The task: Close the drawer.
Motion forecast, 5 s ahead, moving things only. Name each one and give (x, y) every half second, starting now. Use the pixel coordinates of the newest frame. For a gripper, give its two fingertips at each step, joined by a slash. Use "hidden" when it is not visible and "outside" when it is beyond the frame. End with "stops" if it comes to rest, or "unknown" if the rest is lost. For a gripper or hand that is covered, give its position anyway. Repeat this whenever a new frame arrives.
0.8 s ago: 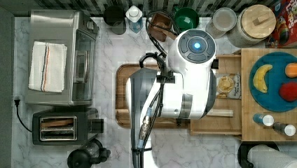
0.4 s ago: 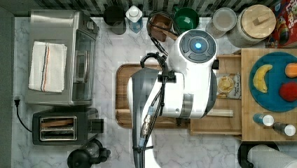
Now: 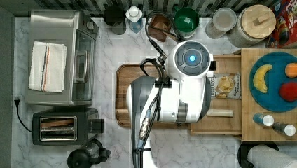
wooden drawer with black handle: (217, 94) (217, 94) (217, 94) (217, 94) (217, 94) (217, 94) (220, 94) (227, 94) (242, 94) (262, 94) (267, 94)
bag of potato chips: (221, 86) (221, 86) (221, 86) (221, 86) (221, 86) (221, 86) (223, 86) (231, 86) hidden hidden hidden
pale butter stick: (220, 113) (220, 113) (220, 113) (220, 113) (220, 113) (220, 113) (222, 113) (230, 113) hidden hidden hidden
gripper: (176, 76)/(169, 69) (171, 85)/(150, 76) (160, 88)/(145, 87) (154, 82)/(149, 82) (154, 85)/(150, 85) (165, 88)/(161, 88) (180, 91)/(177, 90) (185, 89)/(182, 89) (200, 88)/(196, 89) (223, 86)/(220, 86) (226, 87)/(222, 87)

